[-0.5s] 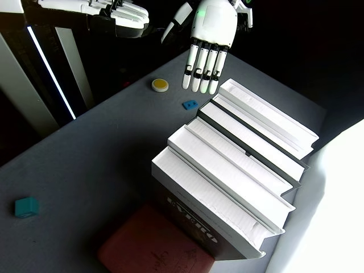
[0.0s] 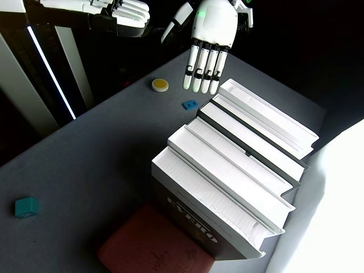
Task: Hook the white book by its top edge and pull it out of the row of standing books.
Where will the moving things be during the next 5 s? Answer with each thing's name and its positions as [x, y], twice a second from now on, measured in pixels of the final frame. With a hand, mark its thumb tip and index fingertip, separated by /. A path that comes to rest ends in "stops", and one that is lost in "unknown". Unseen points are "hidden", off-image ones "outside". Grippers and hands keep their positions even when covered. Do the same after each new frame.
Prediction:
white hardcover book: [220, 183] [220, 183] [220, 183] [220, 183] [220, 183] [220, 183] [220, 183] [220, 183] [217, 180] [209, 173] [198, 164]
left robot hand: [92, 5]/[149, 7] [99, 22]/[165, 32] [105, 39]/[181, 57] [106, 44]/[181, 64] [111, 46]/[188, 67] [130, 74]/[200, 90] [152, 106]/[209, 130] [156, 113]/[208, 137] [149, 105]/[198, 131] [139, 96]/[185, 122] [127, 85]/[168, 111]

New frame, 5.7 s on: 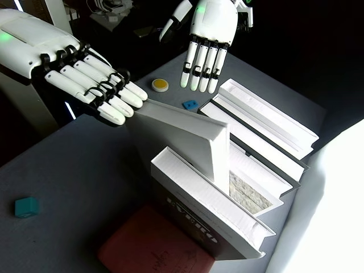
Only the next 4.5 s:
white hardcover book: [183, 152] [174, 151] [168, 156] [166, 158] [165, 159] [163, 159] [160, 160] stops
left robot hand: [113, 71]/[147, 97] [100, 69]/[133, 94] [90, 80]/[120, 111] [88, 85]/[117, 117] [86, 90]/[114, 121] [84, 89]/[112, 122] [79, 78]/[109, 112] [77, 61]/[109, 97] [79, 41]/[119, 75] [81, 27]/[127, 60]

